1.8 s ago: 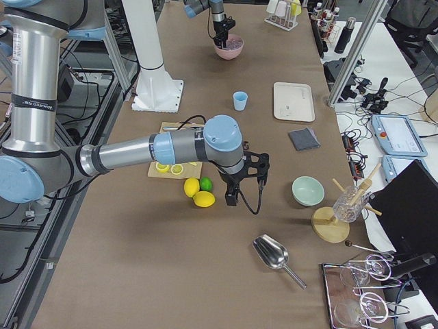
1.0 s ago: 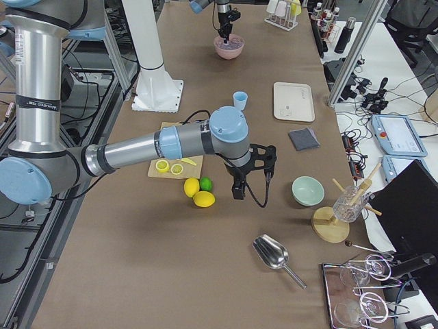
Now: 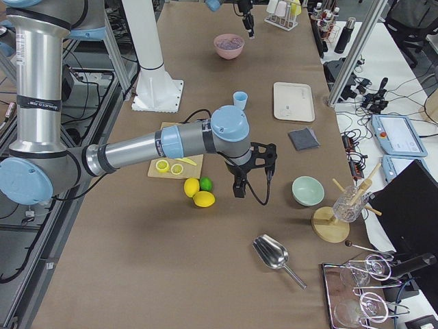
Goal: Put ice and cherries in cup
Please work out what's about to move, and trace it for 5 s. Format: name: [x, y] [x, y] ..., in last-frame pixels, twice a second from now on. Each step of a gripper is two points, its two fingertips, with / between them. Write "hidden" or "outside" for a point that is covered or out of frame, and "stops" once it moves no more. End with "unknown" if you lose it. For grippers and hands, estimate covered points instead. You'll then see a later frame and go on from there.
clear ice cube: [252, 37] [245, 57] [239, 78] [241, 84] [242, 90] hidden hidden hidden hidden hidden hidden
robot's left gripper: [252, 38]/[251, 39] [240, 65]/[239, 66] [241, 85]/[241, 86] [244, 90]/[243, 92] [243, 89]/[243, 93] [241, 79]/[239, 86] [246, 51]/[244, 58] [256, 24]/[255, 30] [258, 12]/[257, 19] stops
robot's right gripper: [246, 169]/[243, 193] [244, 170]/[242, 195] [244, 172]/[241, 196] [244, 172]/[241, 196] [243, 173]/[240, 197] [244, 170]/[242, 194] [249, 150]/[252, 172] [249, 126]/[254, 143] [240, 115]/[248, 129] [236, 120]/[248, 129] [241, 126]/[255, 135]

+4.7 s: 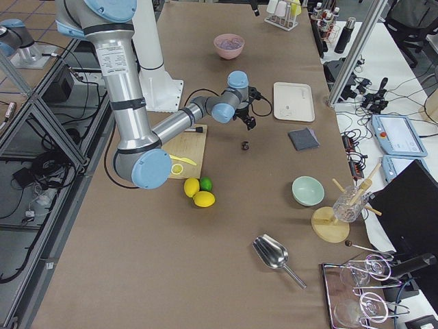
dark cherries: [245, 145] [245, 145] [245, 145] [245, 145] [245, 145] [246, 143] [247, 141] [248, 138] [248, 123] [247, 102] [243, 94]
robot's right gripper: [236, 121]/[249, 130] [244, 130]/[259, 138] [246, 137]/[261, 146] [246, 138]/[258, 146] [245, 140]/[256, 147] [245, 142]/[254, 148] [249, 144]/[250, 145] [250, 137]/[250, 138] [254, 120]/[254, 121] [250, 94]/[250, 94] [243, 86]/[244, 86]

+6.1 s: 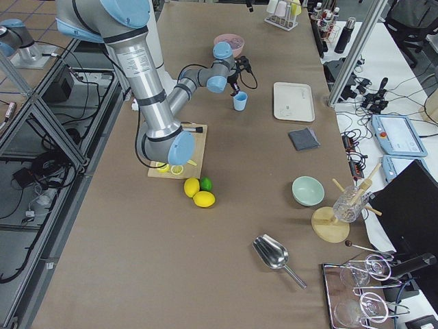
robot's left gripper: [252, 5]/[251, 14] [252, 5]/[251, 14] [252, 5]/[251, 14] [254, 7]/[253, 15] [255, 7]/[254, 15] [258, 10]/[257, 19] [251, 3]/[249, 12] outside outside outside outside
robot's right gripper: [235, 91]/[235, 91] [237, 91]/[237, 91] [238, 91]/[238, 92] [238, 90]/[240, 93] [239, 84]/[243, 95] [244, 81]/[248, 95] [252, 110]/[259, 123] [249, 150]/[256, 167] [232, 189]/[236, 212] [220, 227]/[222, 254] [220, 235]/[219, 262]

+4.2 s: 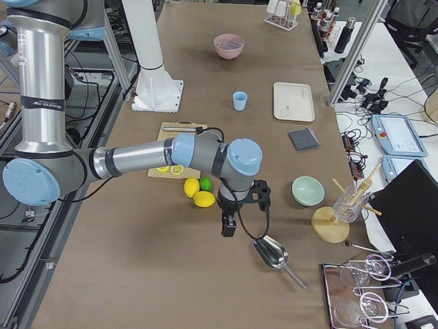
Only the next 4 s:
robot's right gripper: [223, 208]/[225, 233] [220, 234]/[220, 260] [221, 234]/[221, 261] [233, 227]/[233, 253] [244, 214]/[247, 239] [246, 210]/[248, 235] stops

